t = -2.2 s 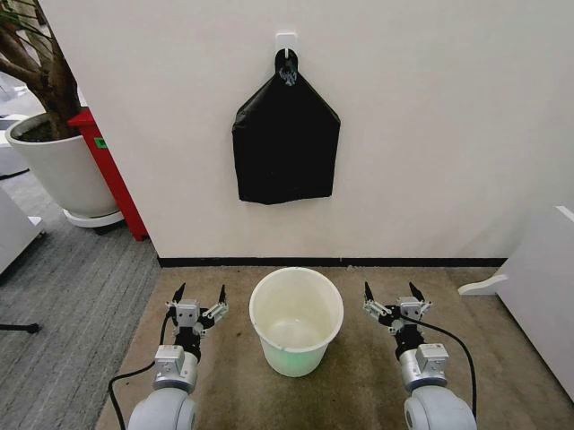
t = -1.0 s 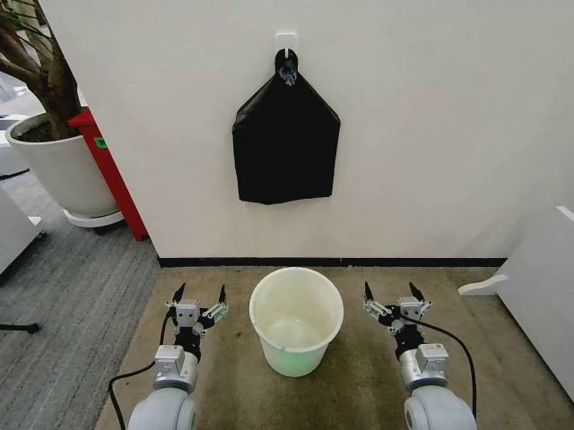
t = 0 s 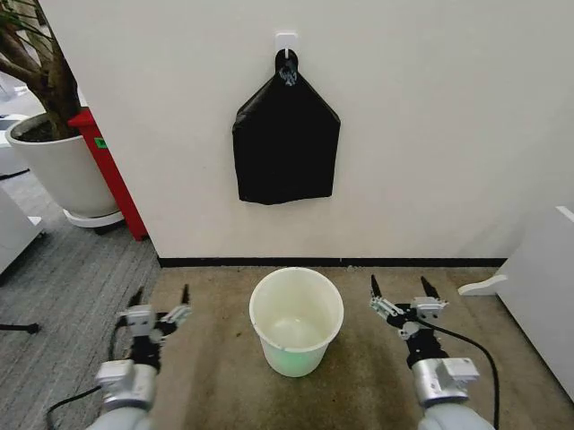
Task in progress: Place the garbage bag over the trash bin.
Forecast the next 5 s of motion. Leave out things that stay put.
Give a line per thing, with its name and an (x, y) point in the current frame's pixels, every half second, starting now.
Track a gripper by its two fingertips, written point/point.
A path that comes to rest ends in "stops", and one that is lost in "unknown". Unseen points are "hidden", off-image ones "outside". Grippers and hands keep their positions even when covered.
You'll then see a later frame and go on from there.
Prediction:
robot's left gripper: (143, 290)/(185, 287) (65, 284)/(123, 277) (44, 290)/(105, 282) (50, 285)/(109, 277) (69, 285)/(123, 280) (77, 288)/(130, 285) (78, 292)/(131, 288) stops
robot's right gripper: (417, 276)/(376, 276) (433, 264)/(386, 263) (430, 264)/(383, 264) (422, 260)/(379, 258) (404, 235)/(370, 229) (359, 190)/(347, 168) (314, 126)/(309, 89) (276, 84)/(269, 39) (295, 86)/(288, 44) (295, 75)/(291, 50) (292, 64)/(292, 62)

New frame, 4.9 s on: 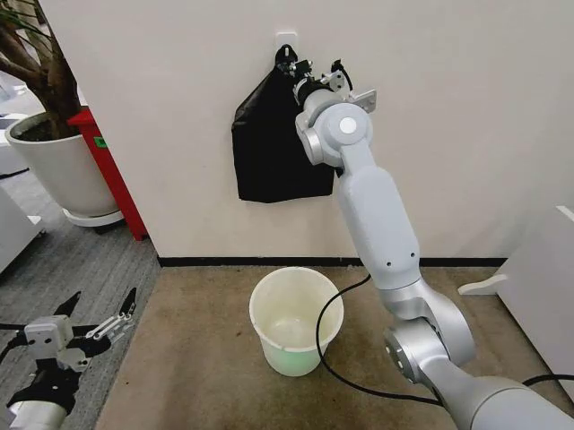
robot's right gripper: (293, 66)/(292, 59) (289, 70)/(289, 70) (288, 85)/(288, 85) (294, 79)/(292, 65) (296, 93)/(289, 55) (297, 95)/(288, 54) (290, 90)/(282, 59) (290, 78)/(286, 61) (285, 72)/(285, 71) (276, 91)/(276, 91) (266, 137)/(266, 137)

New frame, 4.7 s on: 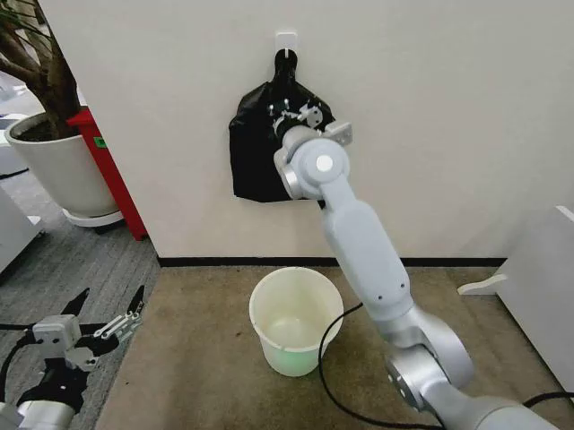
robot's left gripper: (85, 292)/(137, 288) (85, 291)/(137, 288) (85, 291)/(137, 287) (85, 290)/(138, 286) (86, 279)/(139, 277) (104, 241)/(154, 244) (132, 201)/(179, 211) (154, 178)/(196, 188) (171, 150)/(211, 160) (186, 125)/(225, 137) (189, 117)/(227, 131)
robot's right gripper: (271, 105)/(271, 105) (272, 154)/(272, 154) (280, 191)/(280, 191) (286, 167)/(286, 167) (283, 172)/(283, 172) (283, 182)/(283, 182) (279, 188)/(279, 188) (286, 184)/(286, 184) (283, 182)/(283, 182) stops

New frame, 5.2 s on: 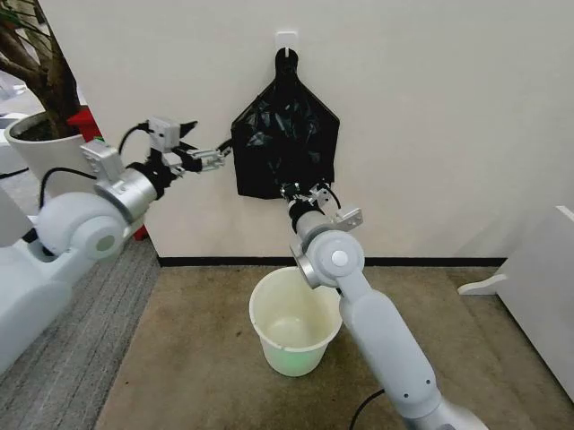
robot's left gripper: (194, 123)/(232, 138) (224, 120)/(258, 141) (247, 129)/(277, 153) (257, 135)/(281, 154) (265, 132)/(273, 138) (246, 123)/(246, 123) (239, 119)/(239, 119) (241, 126)/(241, 126) (240, 123)/(240, 123) (236, 118)/(236, 118) (239, 117)/(239, 117)
robot's right gripper: (281, 181)/(281, 181) (283, 179)/(283, 179) (288, 176)/(288, 176) (291, 177)/(291, 177) (291, 179)/(291, 178) (290, 184)/(290, 183) (297, 190)/(287, 185) (329, 131)/(294, 133) (308, 117)/(275, 129) (304, 121)/(277, 134) (298, 114)/(284, 121)

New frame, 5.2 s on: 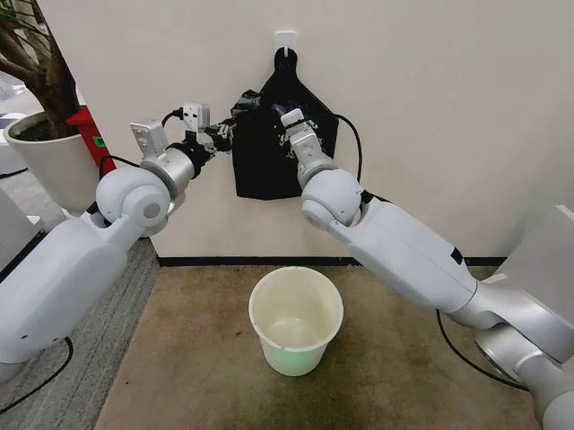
black garbage bag: (281, 138) (280, 138) (279, 137) (279, 138) (279, 141) (276, 184) (283, 217) (292, 245) (301, 262) (302, 286) (299, 310)
robot's left gripper: (237, 118)/(237, 118) (222, 125)/(222, 125) (216, 129)/(216, 129) (214, 129)/(214, 129) (217, 136)/(218, 136) (204, 174)/(205, 174) (229, 190)/(229, 190) (243, 234)/(243, 234) (249, 227)/(249, 227) (251, 271)/(251, 271) (235, 304)/(235, 304)
robot's right gripper: (293, 116)/(289, 118) (302, 115)/(302, 115) (309, 128)/(309, 128) (326, 133)/(326, 133) (324, 141)/(324, 140) (337, 174)/(337, 174) (363, 197)/(363, 197) (358, 246)/(358, 246) (384, 243)/(384, 243) (366, 290)/(366, 290) (368, 330)/(368, 330)

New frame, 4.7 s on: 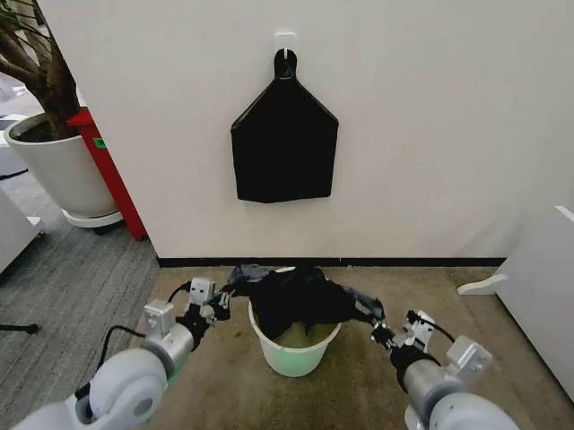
black garbage bag: (300, 298) (299, 318) (296, 316) (299, 324) (301, 323) (300, 324) (298, 328) stops
robot's left gripper: (236, 282)/(236, 282) (234, 326)/(234, 326) (233, 324)/(233, 324) (242, 349)/(242, 349) (243, 338)/(243, 338) (241, 331)/(241, 331) (246, 334)/(246, 334) (248, 340)/(249, 340) (239, 335)/(245, 335) (227, 350)/(252, 354) (223, 349)/(254, 352)
robot's right gripper: (373, 314)/(373, 314) (361, 339)/(361, 339) (354, 345)/(354, 345) (354, 360)/(354, 360) (358, 357)/(357, 357) (357, 349)/(357, 348) (355, 336)/(355, 336) (348, 341)/(347, 341) (355, 350)/(345, 346) (370, 356)/(341, 343) (383, 349)/(349, 333)

